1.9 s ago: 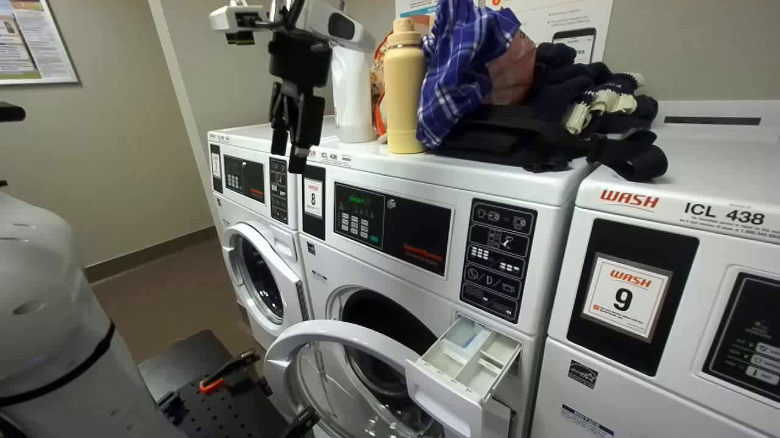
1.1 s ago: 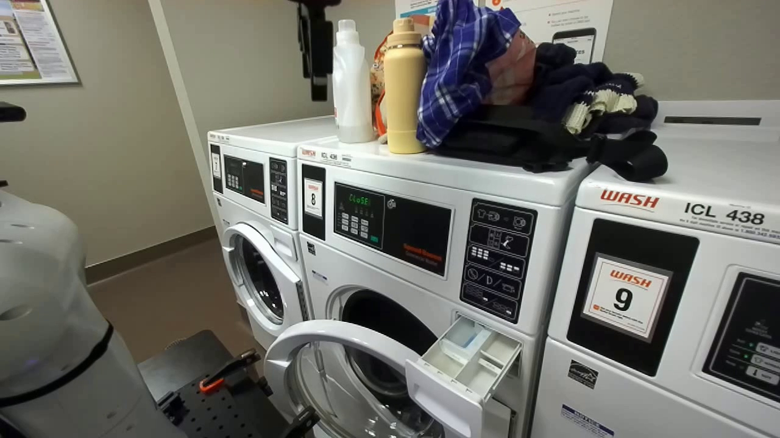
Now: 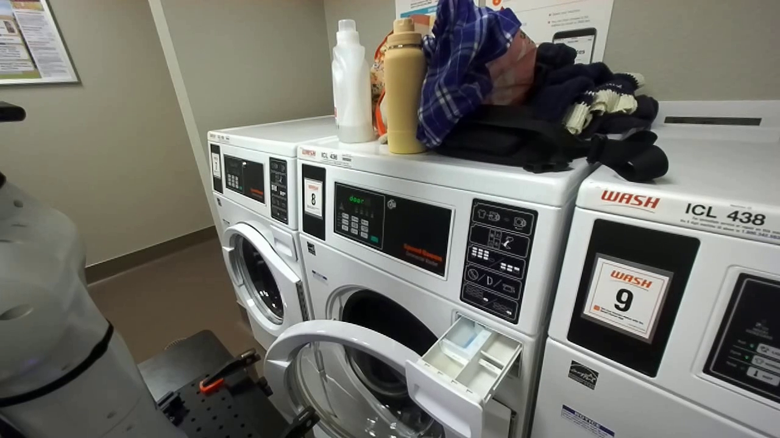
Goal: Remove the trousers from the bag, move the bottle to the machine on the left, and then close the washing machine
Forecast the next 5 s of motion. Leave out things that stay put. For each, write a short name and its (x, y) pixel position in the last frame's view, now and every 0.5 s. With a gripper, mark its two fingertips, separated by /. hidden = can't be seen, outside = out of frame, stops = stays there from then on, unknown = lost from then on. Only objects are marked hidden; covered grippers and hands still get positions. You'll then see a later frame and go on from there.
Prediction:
blue plaid trousers: (461, 63) (461, 63) (461, 67) (461, 57) (461, 41) (461, 17) (469, 7) (480, 4) (490, 2) (500, 12) (511, 49)
gripper: outside (471, 20)/outside (477, 35)/(473, 23) (472, 9)/(471, 8) outside outside outside outside outside outside outside

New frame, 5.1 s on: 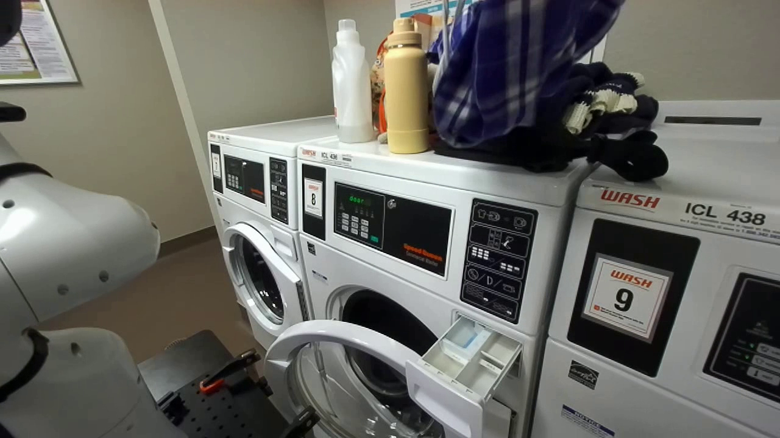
blue plaid trousers: (514, 58) (529, 177) (470, 282) (468, 291) (467, 300) stops
gripper: outside outside outside outside outside outside (388, 19)/outside (396, 31)/(382, 11) (405, 27)/(389, 9) (410, 30)/(395, 13) (413, 36)/(398, 19)

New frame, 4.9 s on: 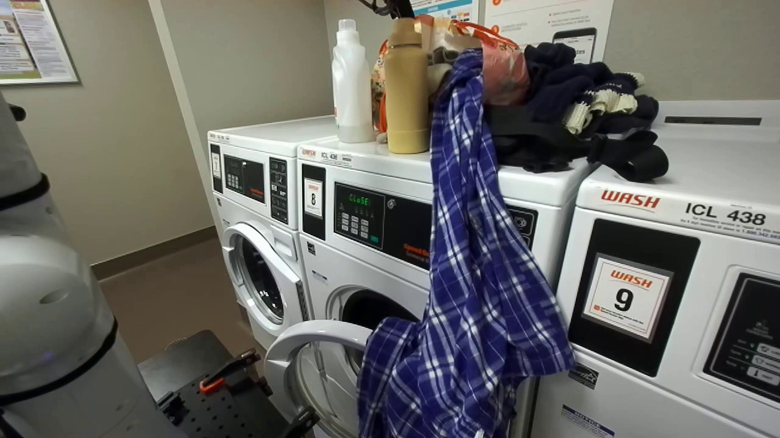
yellow water bottle: (406, 89) (406, 89) (406, 89) (406, 89) (408, 88) (414, 86) (418, 75) (409, 49) (382, 41) (340, 61) (313, 75)
gripper: (412, 34)/(397, 16) (412, 37)/(397, 21) (408, 43)/(397, 29) (407, 46)/(401, 37) (406, 47)/(405, 46) (410, 36)/(409, 34) (416, 5)/(416, 3) outside outside outside (302, 21)/(302, 20)

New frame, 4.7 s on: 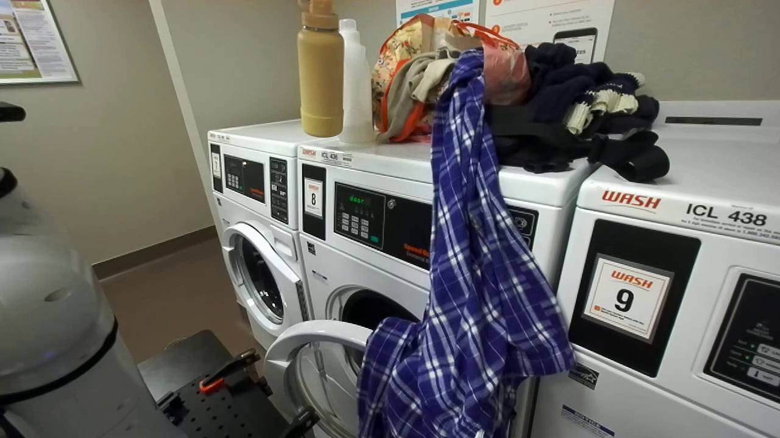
yellow water bottle: (321, 71) (306, 78) (292, 86) (291, 90) (298, 91) stops
gripper: outside (293, 26)/(292, 25) (274, 24)/(273, 24) (277, 23)/(276, 22) (288, 31)/(287, 31) (294, 35)/(293, 35) (293, 31)/(287, 30) (298, 25)/(284, 22) (304, 7)/(290, 3) outside outside

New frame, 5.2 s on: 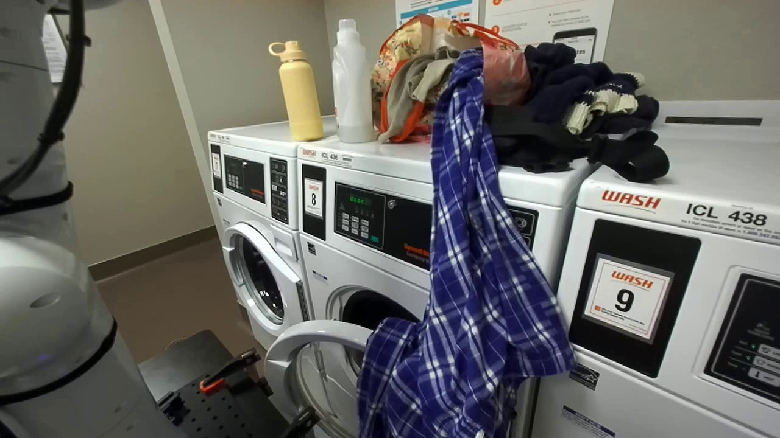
round washing machine door: (369, 406) (369, 406) (369, 406) (369, 406) (369, 406) (369, 406) (369, 406) (369, 406) (369, 406) (374, 400) (383, 389)
gripper: outside outside outside (366, 68)/(380, 53) (334, 181)/(354, 160) (322, 267)/(344, 240) (308, 303)/(333, 277) (301, 340)/(329, 314) (291, 372)/(320, 347) (304, 374)/(334, 347) (307, 354)/(336, 327)

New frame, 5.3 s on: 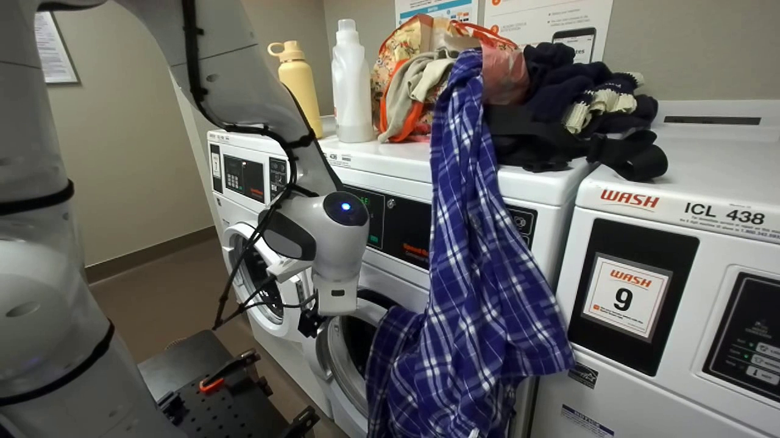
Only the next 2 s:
gripper: (314, 335)/(340, 309) (327, 316)/(349, 290) (333, 301)/(353, 273) (343, 251)/(356, 220) (331, 203)/(342, 173)

